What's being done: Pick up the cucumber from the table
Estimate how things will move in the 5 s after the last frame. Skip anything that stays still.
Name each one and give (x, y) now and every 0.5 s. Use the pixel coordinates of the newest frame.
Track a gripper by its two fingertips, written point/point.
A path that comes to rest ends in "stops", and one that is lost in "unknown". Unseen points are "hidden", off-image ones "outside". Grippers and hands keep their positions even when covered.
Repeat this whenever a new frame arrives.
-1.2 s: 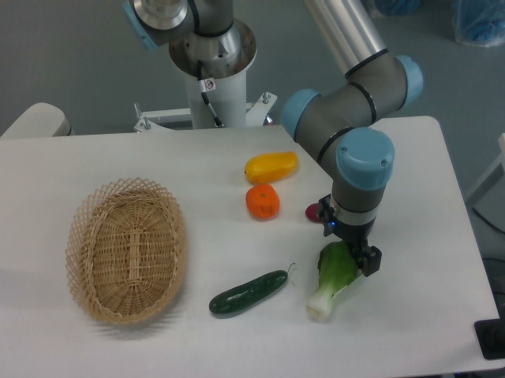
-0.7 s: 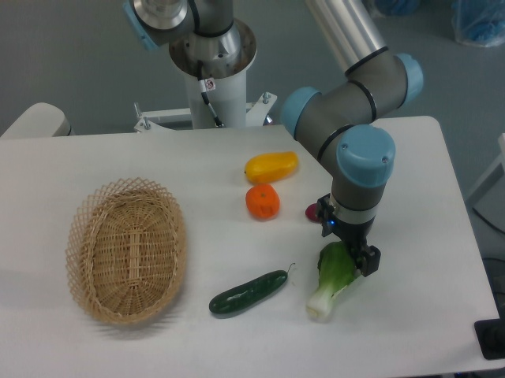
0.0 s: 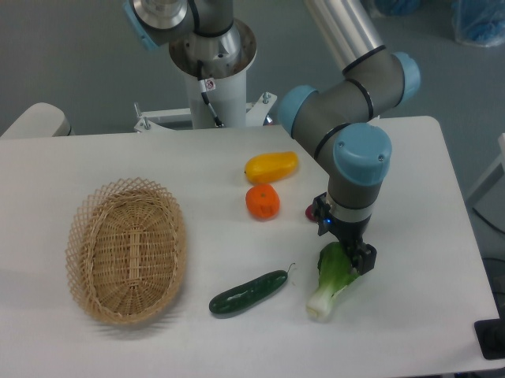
dark green cucumber: (249, 293) (249, 293) (249, 293) (249, 293) (249, 293) (249, 293) (249, 293) (249, 293) (249, 291) (254, 287) (279, 279)
gripper: (353, 270)/(326, 235) (344, 255)/(317, 222) (333, 245)/(307, 212) (316, 243)/(294, 209) (282, 281)/(258, 245) (258, 303)/(235, 267) (245, 309)/(221, 275) (246, 314)/(222, 281) (241, 307)/(230, 292) (246, 304)/(239, 296) (275, 294)/(267, 286)

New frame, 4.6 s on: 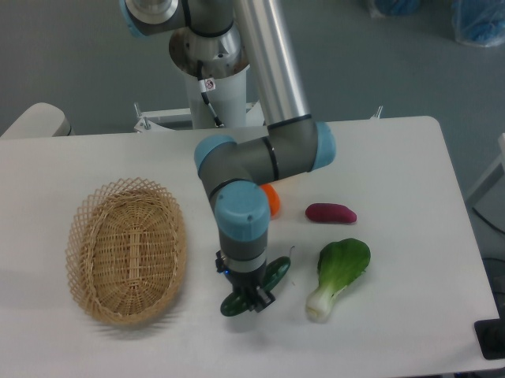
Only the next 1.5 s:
dark green cucumber: (256, 287) (282, 278) (312, 266) (349, 260)
gripper: (249, 303)/(242, 295) (279, 294)/(270, 285) (303, 283)/(295, 273) (341, 272)/(334, 262)

